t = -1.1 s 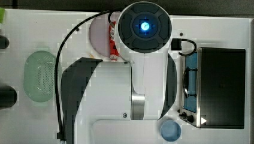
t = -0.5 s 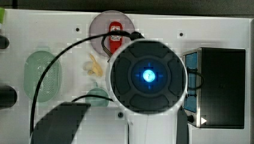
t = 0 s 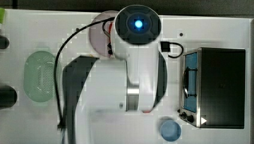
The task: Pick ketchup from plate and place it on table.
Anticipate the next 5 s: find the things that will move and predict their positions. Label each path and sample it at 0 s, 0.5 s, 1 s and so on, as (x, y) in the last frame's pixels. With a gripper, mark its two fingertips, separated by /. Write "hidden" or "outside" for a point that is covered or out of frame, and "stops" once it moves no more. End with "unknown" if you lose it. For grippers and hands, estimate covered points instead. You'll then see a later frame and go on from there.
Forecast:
robot gripper: (114, 49)/(140, 52) (114, 42)/(137, 41) (111, 39)/(130, 35) (108, 36)/(126, 33) (107, 36)/(124, 36) (108, 38)/(123, 39) (110, 37)/(121, 38) (112, 35)/(122, 36) (119, 29)/(131, 30) (129, 42)/(142, 47) (131, 57)/(142, 63)

